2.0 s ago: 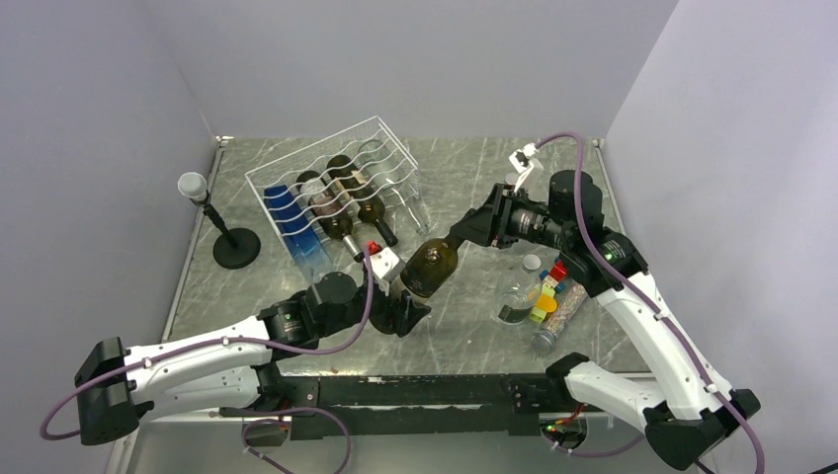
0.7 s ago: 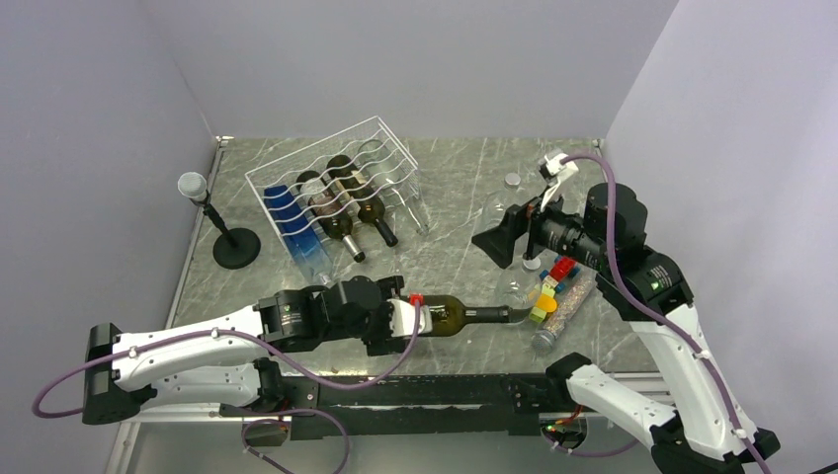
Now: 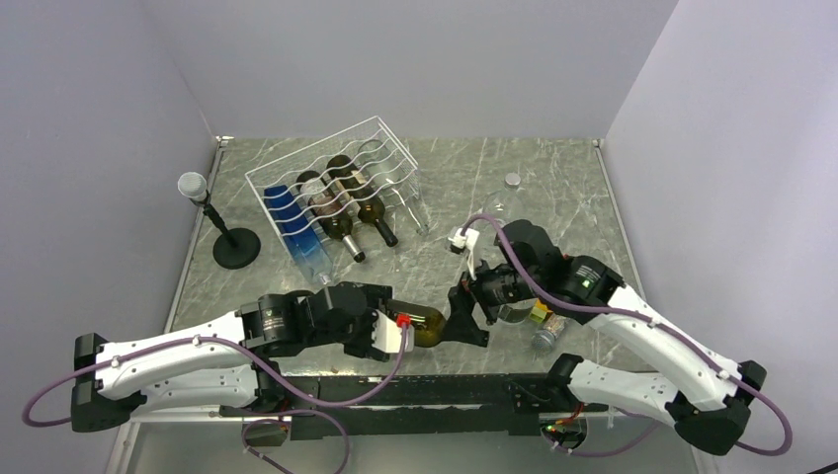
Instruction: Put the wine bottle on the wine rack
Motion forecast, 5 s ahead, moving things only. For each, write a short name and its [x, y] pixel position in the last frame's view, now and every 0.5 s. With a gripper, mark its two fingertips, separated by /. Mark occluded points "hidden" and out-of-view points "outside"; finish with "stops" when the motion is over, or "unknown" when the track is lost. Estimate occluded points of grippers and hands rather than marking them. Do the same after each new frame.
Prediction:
dark green wine bottle: [416, 322] [410, 324] [404, 324] [399, 323] [401, 318] [402, 307] [400, 302] [399, 302] [398, 293] [397, 253] [386, 161]
robot's left gripper: [382, 294]/[380, 333] [379, 296]/[377, 335] [372, 296]/[370, 334] [368, 296]/[365, 333] [370, 288]/[370, 330] [373, 271]/[380, 315] [370, 267]/[377, 310] [368, 276]/[369, 319] [362, 276]/[364, 319] [346, 262]/[361, 307] [325, 240]/[363, 273]
robot's right gripper: [440, 335]/[454, 304] [429, 359]/[439, 331] [430, 359]/[437, 341] [432, 358]/[437, 346] [434, 350]/[439, 339] [441, 335]/[448, 324] [438, 333]/[444, 322] [441, 334]/[447, 323] [441, 330]/[448, 319] [439, 296]/[448, 286] [412, 210]/[423, 204]

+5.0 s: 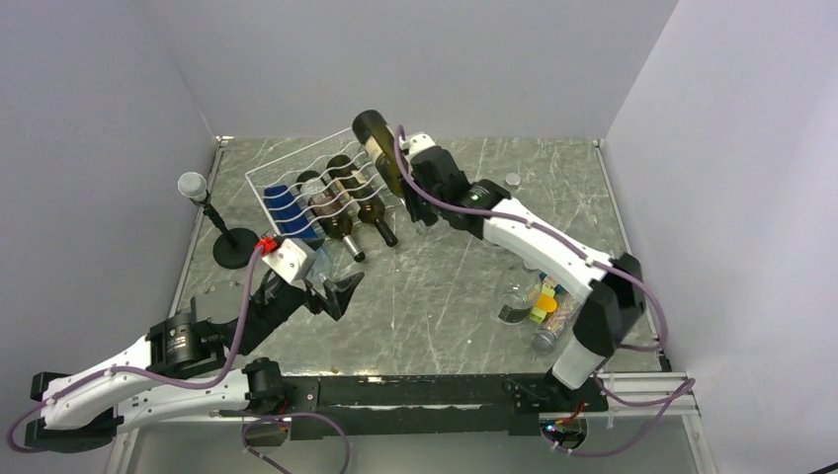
clear bottle with black label: [520, 291] [520, 291] [520, 291] [520, 291] [520, 291] [520, 291] [520, 291] [520, 291] [520, 291] [517, 289] [481, 295]
robot's left gripper: [325, 241]/[363, 272] [310, 239]/[353, 254] [311, 236]/[356, 248] [316, 232]/[359, 242] [316, 231]/[359, 242] [313, 230]/[356, 241] [324, 229]/[366, 242] [329, 229]/[371, 243] [337, 231]/[378, 247] stops
robot's right gripper: [409, 206]/[421, 201] [403, 204]/[413, 200] [404, 197]/[414, 193] [400, 192]/[414, 186] [398, 174]/[434, 161] [457, 199]/[499, 185] [513, 249]/[555, 243] [515, 269]/[543, 266] [517, 272]/[537, 270] [515, 272]/[530, 270] [490, 270]/[503, 271]

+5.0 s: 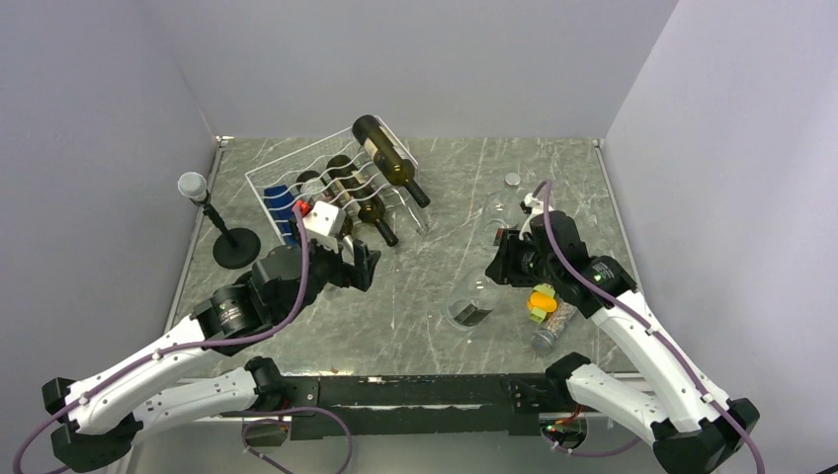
clear bottle with black label: [478, 296] [444, 272] [409, 249] [390, 224] [370, 188] [352, 163] [348, 149] [350, 145] [352, 154] [348, 161] [350, 166]
robot's left gripper: [338, 235]/[379, 251] [334, 236]/[375, 251] [322, 234]/[363, 247] [280, 221]/[326, 225] [277, 230]/[322, 232] [257, 235]/[301, 229] [254, 236]/[298, 229] [257, 236]/[301, 228] stops
robot's right gripper: [488, 270]/[501, 271] [460, 254]/[470, 258] [448, 230]/[455, 235] [428, 211]/[435, 217] [406, 174]/[413, 181] [385, 149]/[392, 156] [377, 141]/[384, 147] [375, 126]/[384, 131] [377, 139]/[386, 143] [366, 156]/[377, 158] [362, 186]/[373, 188]

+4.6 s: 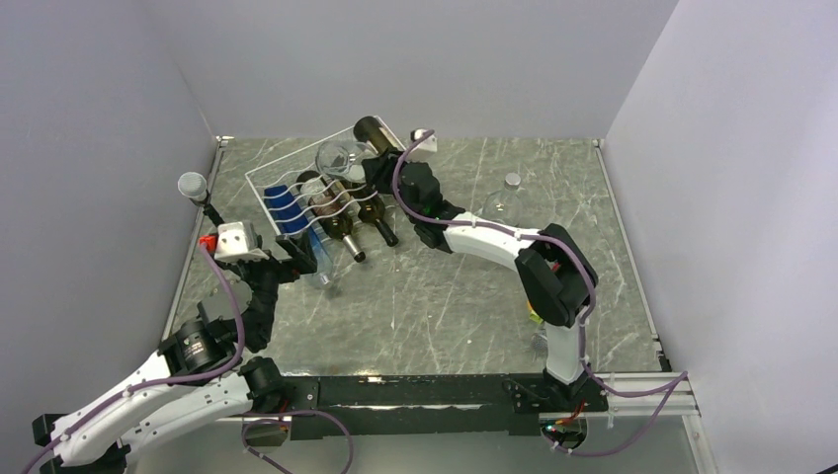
robot's left gripper: [262, 236]/[306, 229] [263, 236]/[307, 229] [265, 237]/[310, 230] [267, 237]/[312, 231] [267, 237]/[312, 231] [267, 237]/[312, 231] [271, 237]/[315, 233] [300, 240]/[342, 244] [326, 254]/[363, 262] [338, 261]/[373, 269] [347, 267]/[382, 275]
robot's right gripper: [363, 162]/[375, 164] [360, 197]/[371, 198] [359, 217]/[369, 219] [357, 207]/[367, 209] [349, 203]/[359, 204] [348, 210]/[377, 215] [362, 202]/[393, 207] [421, 208]/[458, 214] [482, 211]/[521, 219] [497, 199]/[524, 202] [495, 193]/[520, 194]

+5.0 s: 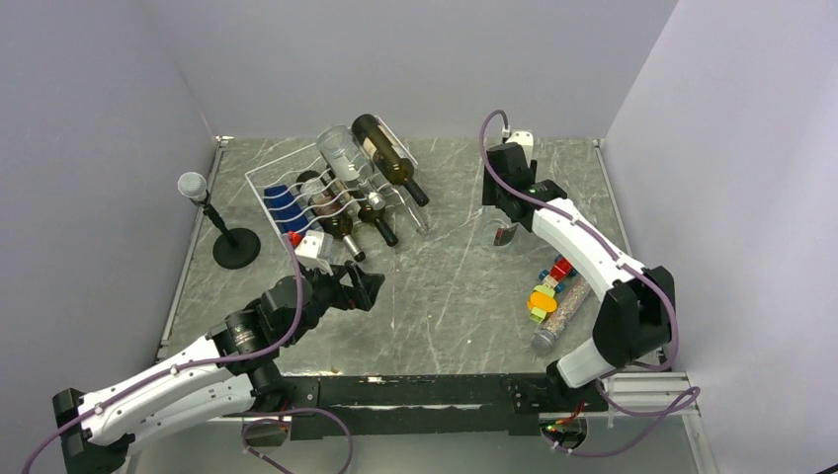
clear bottle with red-marked label: [501, 213] [501, 213] [493, 218] [467, 241] [437, 258] [404, 258] [368, 235] [330, 205] [309, 179] [305, 160] [302, 159]
robot's left gripper: [348, 267]/[382, 275] [347, 270]/[381, 277] [347, 270]/[380, 276] [347, 272]/[381, 278] [332, 263]/[366, 269] [300, 246]/[336, 250] [265, 239]/[300, 240] [255, 239]/[291, 241] [231, 236]/[264, 237] stops
robot's right gripper: [495, 193]/[519, 195] [496, 192]/[518, 191] [497, 192]/[511, 191] [476, 216]/[488, 219] [467, 230]/[476, 234] [448, 231]/[454, 237] [403, 220]/[409, 226] [368, 180]/[375, 187] [345, 173]/[352, 179] [340, 155]/[347, 162] [334, 159]/[341, 165]

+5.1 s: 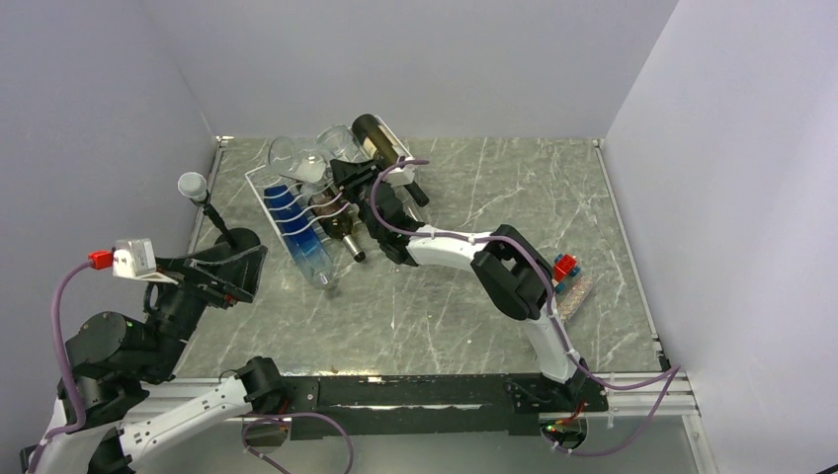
clear bottle with red-marked label: [301, 161] [309, 158] [308, 173] stops
robot's right gripper: [334, 160]/[341, 166] [339, 160]/[346, 167] [334, 173]/[342, 180] [331, 182]/[338, 190] [313, 193]/[318, 205] [307, 205]/[311, 222] [318, 207]/[330, 236] [329, 213]/[346, 235] [338, 227]/[342, 231] [340, 229]/[344, 234] [343, 229]/[362, 250]

